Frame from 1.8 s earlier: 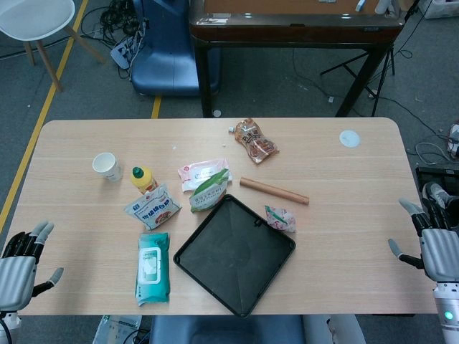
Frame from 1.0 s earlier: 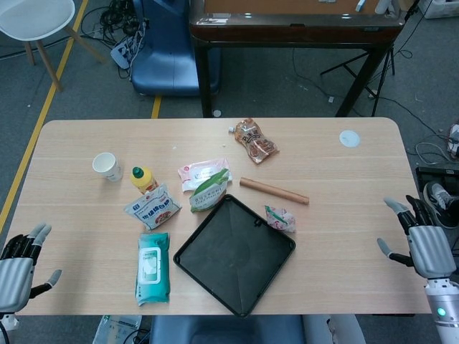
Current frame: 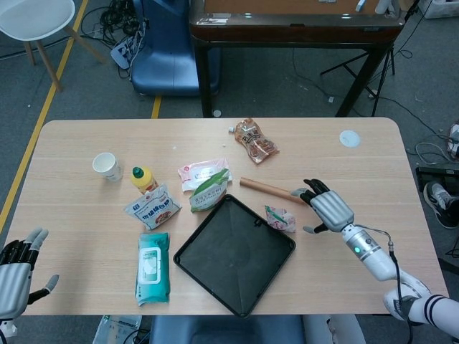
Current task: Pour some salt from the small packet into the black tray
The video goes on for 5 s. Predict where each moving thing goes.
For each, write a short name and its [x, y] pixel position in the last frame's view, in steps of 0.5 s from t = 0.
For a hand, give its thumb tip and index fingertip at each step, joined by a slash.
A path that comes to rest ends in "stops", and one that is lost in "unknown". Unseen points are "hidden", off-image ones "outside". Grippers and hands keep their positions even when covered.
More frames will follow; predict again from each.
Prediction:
small pink salt packet with green top: [280, 219] [280, 219] [281, 219] [296, 218] [314, 236] [307, 246] stops
right robot hand: [303, 228]/[291, 193] [283, 231]/[273, 200] [280, 229]/[273, 206] [293, 228]/[289, 204] [312, 246]/[314, 223] [304, 258]/[305, 232] [307, 259]/[303, 220] [320, 264]/[318, 222] [318, 263]/[315, 228] [311, 264]/[308, 230] [308, 264]/[303, 230]

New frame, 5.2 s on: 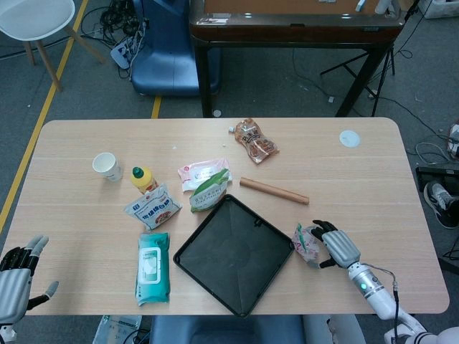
small pink salt packet with green top: [306, 244] [304, 242] [305, 240] [306, 231] [284, 220] [261, 221] [259, 219] [261, 212] [263, 213] [270, 216] [273, 216]
right robot hand: [308, 263]/[303, 230] [306, 261]/[301, 230] [305, 256]/[304, 230] [306, 247]/[303, 219] [293, 228]/[280, 201] [275, 226]/[259, 201] [269, 224]/[252, 201] [281, 211]/[252, 197] [283, 211]/[253, 198] [289, 216]/[260, 202] [291, 216]/[262, 203]

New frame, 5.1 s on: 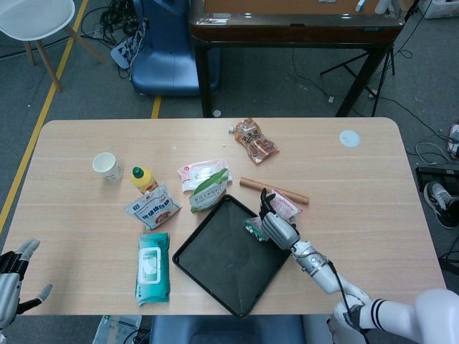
small pink salt packet with green top: [273, 216] [268, 221] [267, 211] [269, 212] [268, 217] [270, 223] [280, 222] [292, 224] [300, 232] [300, 239] [296, 243]
left robot hand: [51, 285]/[39, 241] [52, 286]/[38, 242] [50, 286]/[37, 242] [53, 285]/[40, 241] [54, 285]/[42, 241] [58, 285]/[46, 240] [63, 284]/[53, 239] [67, 284]/[58, 239] [71, 285]/[63, 239] [74, 285]/[67, 240] [73, 286]/[67, 241]
right robot hand: [292, 216]/[263, 203] [287, 221]/[257, 207] [285, 213]/[256, 198] [287, 214]/[258, 198] [285, 220]/[265, 201] [286, 231]/[274, 209] [291, 237]/[286, 213] [298, 241]/[299, 216] [305, 248]/[308, 225] [305, 255]/[307, 232] [301, 258]/[302, 236]

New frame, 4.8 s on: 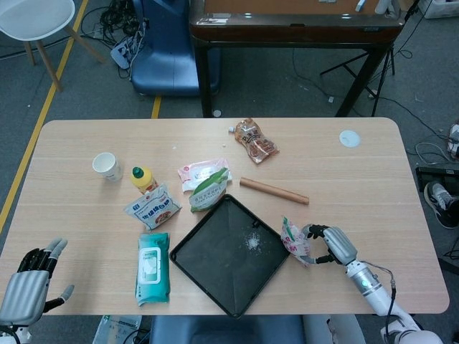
small pink salt packet with green top: [296, 242] [296, 244] [299, 246] [299, 246] [298, 247] [301, 249] [300, 248] [304, 248] [297, 242] [289, 236] [287, 234]
right robot hand: [300, 257]/[301, 235] [302, 260]/[303, 237] [308, 261]/[307, 240] [310, 262]/[307, 241] [309, 263]/[306, 242] [308, 266]/[301, 234] [299, 262]/[288, 234] [303, 255]/[295, 237] [294, 249]/[289, 230] [285, 248]/[279, 217] [291, 248]/[285, 210]

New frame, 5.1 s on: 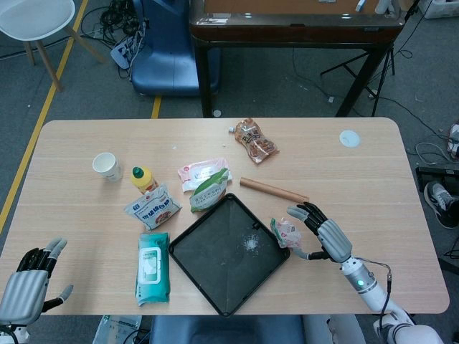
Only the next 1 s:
left robot hand: [72, 285]/[66, 240] [65, 279]/[57, 234] [62, 276]/[53, 231]
right robot hand: [293, 248]/[288, 210] [327, 242]/[323, 219] [374, 242]/[376, 219]

